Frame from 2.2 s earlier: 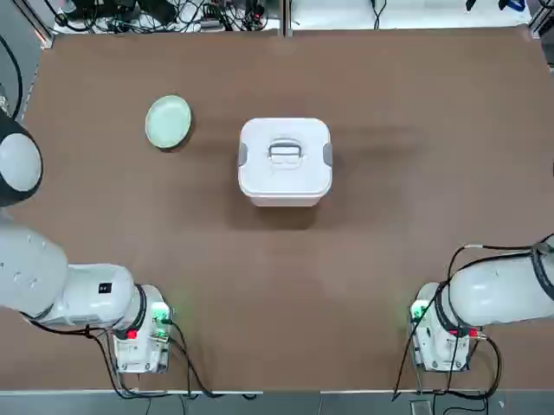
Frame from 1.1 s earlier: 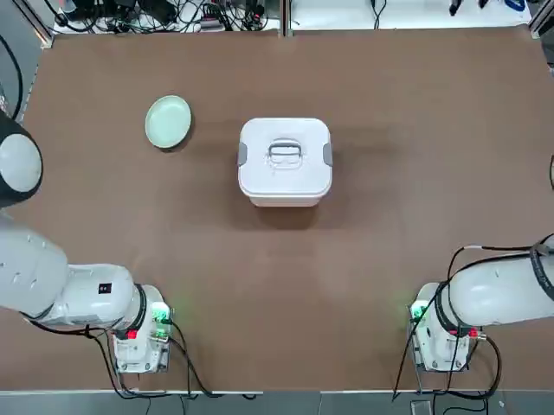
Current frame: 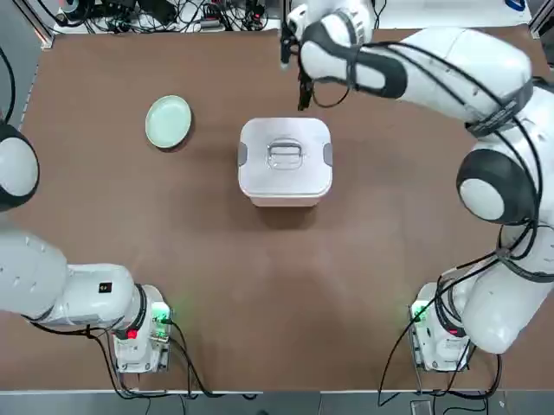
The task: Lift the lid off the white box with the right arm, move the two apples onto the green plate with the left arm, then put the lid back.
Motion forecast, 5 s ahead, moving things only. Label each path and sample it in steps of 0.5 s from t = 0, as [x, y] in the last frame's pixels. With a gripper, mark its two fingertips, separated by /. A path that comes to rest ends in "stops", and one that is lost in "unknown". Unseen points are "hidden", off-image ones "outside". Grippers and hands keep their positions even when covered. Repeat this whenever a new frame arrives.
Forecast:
white lid with grey handle: [285, 156] [285, 156] [285, 156] [285, 156] [285, 156] [285, 156] [284, 156] [297, 139] [337, 103] [367, 93] [383, 103]
right gripper: [300, 111]/[306, 106] [295, 128]/[299, 122] [289, 144]/[293, 138] [289, 148]/[292, 141] [286, 157]/[288, 149] [284, 159]/[285, 153] [282, 154]/[284, 151] [295, 134]/[298, 131] [337, 99]/[340, 96] [369, 88]/[371, 85] [385, 97]/[387, 94]

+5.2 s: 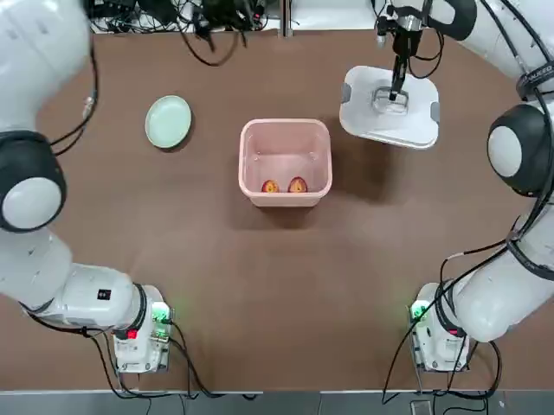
white lid with grey handle: [390, 107] [391, 114] [397, 114] [399, 114] stops
red and yellow apple: [270, 189] [270, 189] [270, 189] [270, 189] [270, 189] [270, 189] [270, 188] [270, 188] [255, 154] [237, 112] [209, 74]
left gripper: [213, 52]/[245, 46] [249, 108]/[277, 101] [257, 154]/[283, 149] [256, 174]/[281, 170] [257, 188]/[280, 185] [259, 191]/[280, 189] [260, 190]/[280, 188] [261, 190]/[280, 188] [247, 156]/[265, 154] [228, 115]/[247, 111] [201, 77]/[221, 73]
right gripper: [392, 100]/[394, 97] [394, 107]/[396, 104] [400, 106]/[402, 103] stops

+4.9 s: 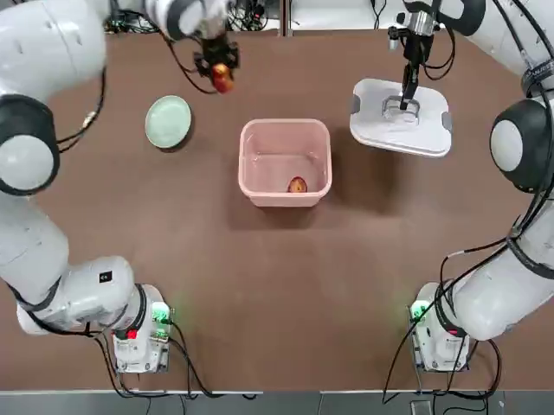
red and yellow apple: [222, 78] [179, 79] [160, 96] [155, 104] [157, 105] [156, 106] [156, 106] [156, 106] [156, 106] hidden hidden
left gripper: [213, 81]/[233, 77] [171, 82]/[190, 79] [153, 99]/[170, 96] [147, 107]/[165, 104] [145, 107]/[168, 105] [155, 79]/[179, 74] [203, 106]/[228, 101] [251, 134]/[277, 128] [283, 160]/[309, 154] [286, 182]/[311, 179] [285, 193]/[309, 191]

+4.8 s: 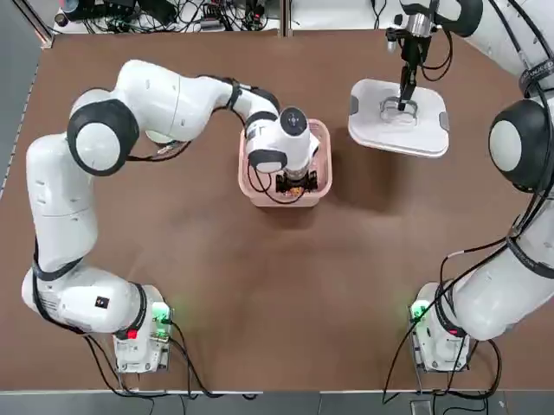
white lid with grey handle: [398, 118] [398, 119] [397, 117] [397, 114] [397, 111] [397, 108] [394, 110] [391, 113] [378, 120] [360, 131] [329, 152]
dark red apple: [297, 188] [297, 188] [297, 188] [297, 188] [297, 187] [298, 186] [277, 150] [249, 104] [211, 91] [177, 90] [170, 104]
left gripper: [285, 194]/[310, 191] [285, 192]/[307, 190] [285, 190]/[307, 188] [286, 192]/[309, 190] [288, 193]/[310, 190] [290, 190]/[309, 187] [267, 152]/[288, 149] [238, 106]/[262, 101] [200, 93]/[223, 89] [167, 92]/[188, 88] [160, 105]/[181, 102]
right gripper: [401, 111]/[403, 107] [401, 112]/[403, 108] [400, 109]/[402, 106] [400, 106]/[402, 103] [400, 104]/[401, 100] [399, 102]/[401, 98] [396, 103]/[398, 100] [393, 106]/[395, 102] [380, 113]/[382, 109] [361, 124]/[363, 121] [331, 145]/[332, 142]

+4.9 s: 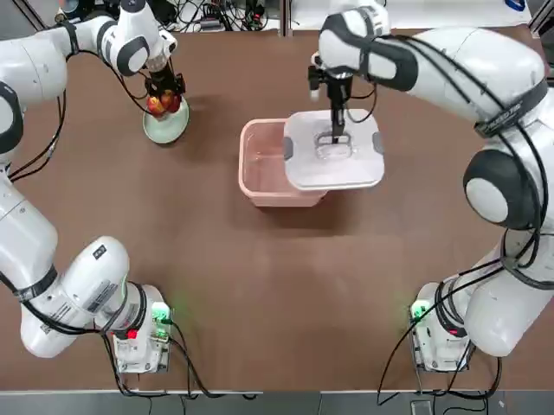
white lid with grey handle: [333, 150] [313, 160] [301, 158] [295, 155] [290, 156] [286, 156] stops
dark red apple: [170, 101] [170, 115] stops
left gripper: [160, 103]/[181, 99] [160, 116]/[180, 113] [157, 117]/[180, 115] [153, 107]/[179, 104] [149, 89]/[175, 87] [145, 72]/[171, 70] outside outside outside outside outside
right gripper: [335, 143]/[336, 139] [313, 155]/[314, 151] [302, 153]/[303, 150] [297, 151]/[297, 147] [291, 152]/[292, 149] [286, 153]/[287, 150] [284, 155]/[285, 151] stops

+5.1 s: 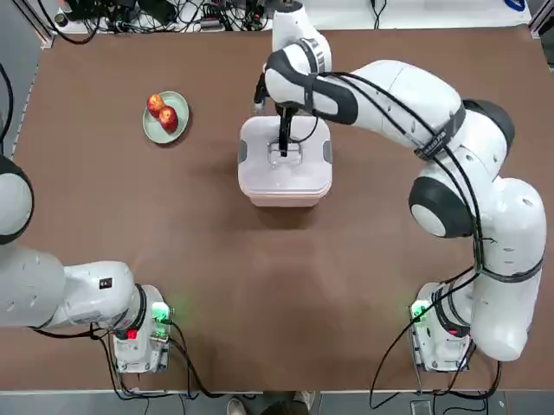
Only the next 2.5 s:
right gripper: [284, 156]/[284, 146] [294, 123]/[294, 114] [360, 54]/[358, 46] [394, 42]/[405, 33] [429, 29]/[452, 21] [456, 18]/[489, 10]

